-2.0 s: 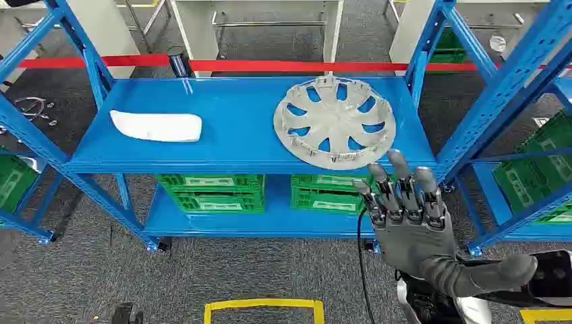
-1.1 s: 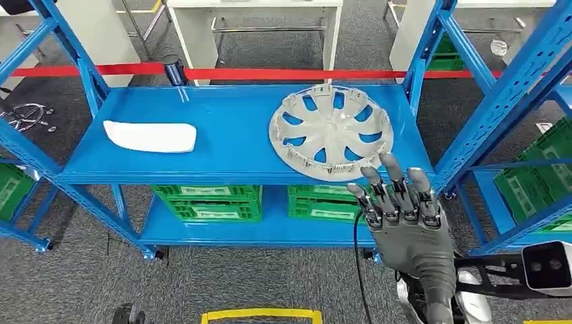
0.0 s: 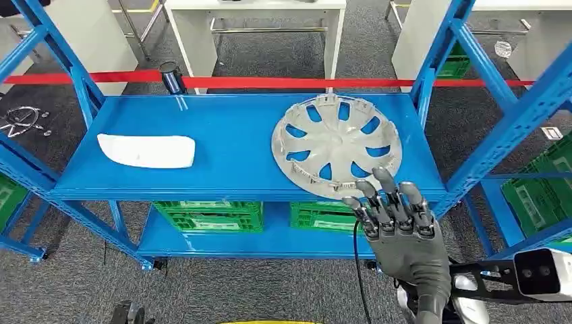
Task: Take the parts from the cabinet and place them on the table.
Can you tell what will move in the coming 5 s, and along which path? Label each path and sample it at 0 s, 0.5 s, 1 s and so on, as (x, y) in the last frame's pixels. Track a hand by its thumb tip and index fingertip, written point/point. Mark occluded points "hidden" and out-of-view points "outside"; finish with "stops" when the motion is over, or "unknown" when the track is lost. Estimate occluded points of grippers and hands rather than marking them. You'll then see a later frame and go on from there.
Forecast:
silver hubcap: (337, 146) (343, 155) (342, 157) (347, 158) (342, 158) (351, 158) (351, 158) (350, 158) (337, 156) (347, 158) (349, 156)
right robot hand: (429, 322)/(406, 185) (391, 310)/(375, 180) (314, 263)/(304, 176) (314, 254)/(290, 198) (322, 255)/(288, 206) (326, 236)/(299, 189) (332, 226)/(306, 183) (338, 217)/(313, 176) (347, 209)/(325, 176) (353, 206)/(344, 189) (358, 201)/(350, 186)
left robot hand: outside outside outside outside (153, 321)/(143, 310) (151, 320)/(141, 310) (149, 320)/(138, 310) (147, 320)/(136, 311) (147, 318)/(136, 309) (147, 314)/(136, 304) (145, 311)/(135, 302)

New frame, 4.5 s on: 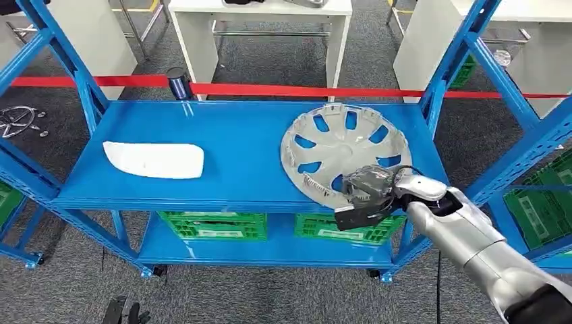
silver hubcap: (347, 158) (349, 156) (350, 154) (350, 153) (349, 152) (349, 152) (351, 152) (352, 153) (353, 155) (356, 156) (363, 155)
right robot hand: (353, 206)/(344, 189) (358, 201)/(350, 186) (364, 197)/(356, 183) (362, 196)/(349, 174) (361, 195)/(342, 165) (359, 200)/(338, 167) (357, 209)/(335, 177) (357, 210)/(338, 183) (358, 205)/(345, 187) (360, 201)/(350, 188) (365, 197)/(355, 183)
left robot hand: (147, 314)/(136, 304) (145, 311)/(135, 302) (144, 309)/(133, 300) (143, 308)/(132, 299) (142, 307)/(131, 299) (142, 306)/(130, 298) (141, 303)/(128, 295) (140, 300)/(127, 292) (140, 295)/(126, 289) (139, 291)/(124, 286) (135, 289)/(121, 285)

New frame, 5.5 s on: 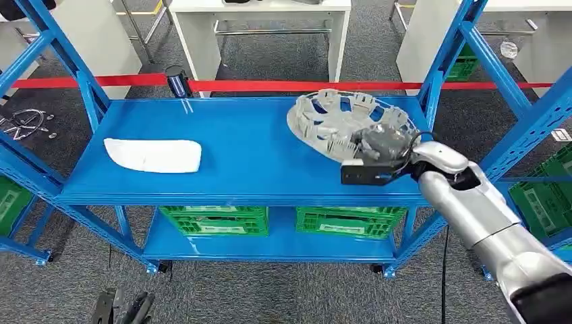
silver hubcap: (354, 128) (345, 97) (337, 67) (333, 62) (337, 72) (328, 88) (308, 105) (288, 121) (272, 155) (254, 191) (246, 209)
right robot hand: (360, 159)/(352, 141) (366, 132)/(363, 112) (372, 106)/(374, 84) (381, 98)/(385, 76) (393, 99)/(396, 78) (394, 121)/(393, 103) (385, 156)/(381, 140) (377, 192)/(370, 177) (369, 225)/(366, 210) (359, 231)/(360, 208) (354, 230)/(356, 201)
left robot hand: (152, 296)/(144, 294) (158, 307)/(146, 298) (165, 317)/(148, 302) (166, 320)/(148, 302) (163, 321)/(150, 304) (160, 322)/(150, 307) (159, 322)/(148, 310) (157, 323)/(147, 313) outside outside outside

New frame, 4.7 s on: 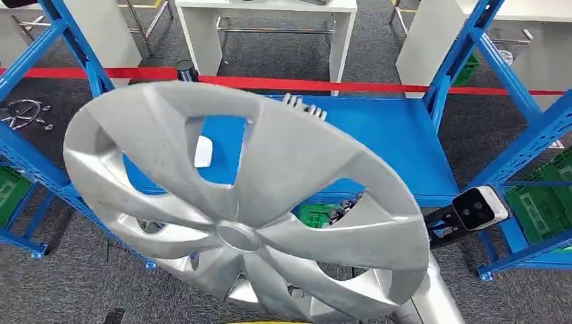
silver hubcap: (247, 206) (245, 210) (244, 215) (243, 220) (242, 226) (248, 225) (253, 225) (257, 225) (254, 230) (251, 234) (261, 226)
right robot hand: (355, 226)/(357, 197) (353, 232)/(355, 203) (351, 237)/(353, 209) (354, 240)/(355, 212) (357, 243)/(359, 215) (359, 245)/(362, 217) (361, 247)/(364, 220) (363, 248)/(367, 223) (365, 251)/(368, 226) (366, 254)/(370, 229) (371, 253)/(375, 228)

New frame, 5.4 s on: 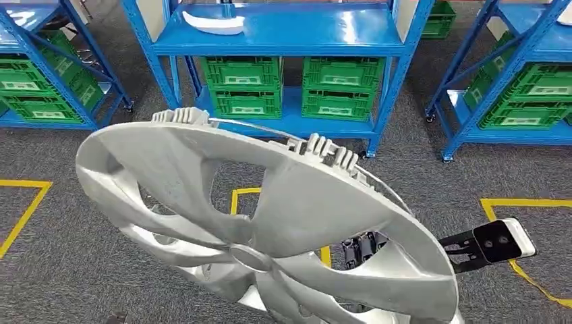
silver hubcap: (266, 231) (268, 234) (266, 239) (264, 244) (273, 237) (268, 239) (266, 245) (258, 249) (256, 255) (253, 257) (251, 258)
right robot hand: (374, 257)/(379, 231) (375, 261)/(381, 235) (378, 263)/(384, 238) (380, 265)/(387, 241) (380, 262)/(387, 237) stops

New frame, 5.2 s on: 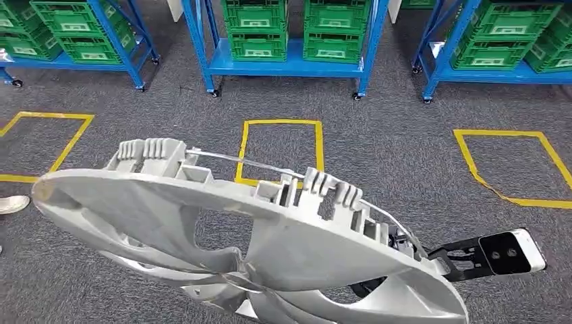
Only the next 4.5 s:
silver hubcap: (250, 259) (249, 264) (245, 266) (246, 264) (242, 270) (241, 273) (220, 285) (217, 293) (226, 284) (230, 277)
right robot hand: (380, 264)/(390, 235) (376, 265)/(386, 237) (374, 264)/(383, 235) (375, 265)/(384, 235) (374, 265)/(382, 235) (374, 268)/(383, 238) (371, 277)/(381, 245) (374, 284)/(385, 251) (382, 282)/(394, 249) (389, 284)/(402, 250)

